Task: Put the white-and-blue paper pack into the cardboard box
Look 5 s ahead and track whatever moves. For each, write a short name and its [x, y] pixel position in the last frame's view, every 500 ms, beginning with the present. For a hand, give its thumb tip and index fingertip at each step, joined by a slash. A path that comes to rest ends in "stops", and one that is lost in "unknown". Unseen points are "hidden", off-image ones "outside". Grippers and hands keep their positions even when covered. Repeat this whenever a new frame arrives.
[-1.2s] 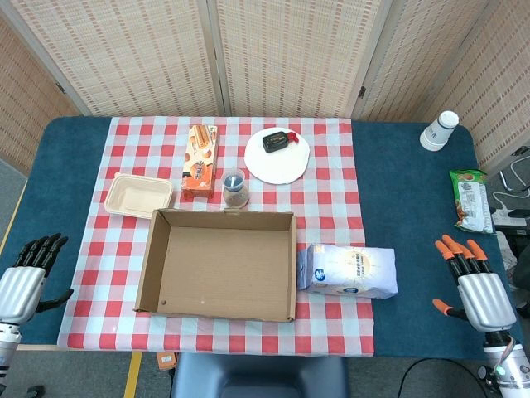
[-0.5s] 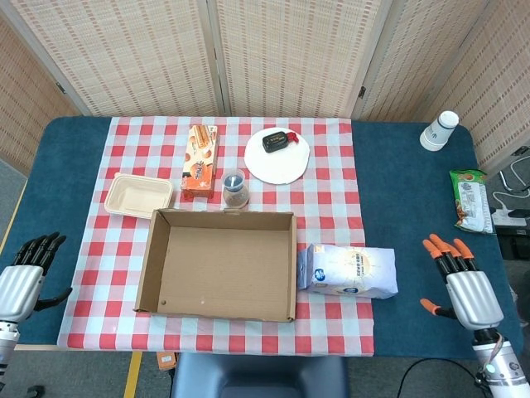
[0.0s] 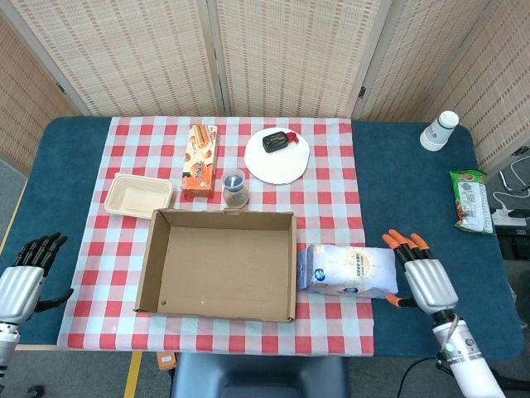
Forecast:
white-and-blue paper pack: [348, 270] [348, 270] [348, 270] [349, 272] [359, 265] [334, 249] [268, 250] [227, 260] [219, 267] [218, 271] [218, 271]
left robot hand: [73, 290]/[66, 237] [69, 289]/[61, 235] [69, 289]/[60, 235] [70, 289]/[62, 235] [70, 288]/[62, 235] [71, 290]/[65, 236] [68, 288]/[60, 235] [61, 285]/[49, 231] [57, 284]/[44, 230] [62, 285]/[50, 232] [66, 285]/[56, 232]
right robot hand: [387, 296]/[384, 236] [356, 293]/[346, 236] [349, 291]/[341, 235] [349, 290]/[341, 249] [358, 286]/[349, 242] [337, 274]/[320, 227] [274, 273]/[249, 229] [232, 281]/[206, 240] [228, 280]/[199, 235] [272, 262]/[242, 206] [368, 252]/[351, 192]

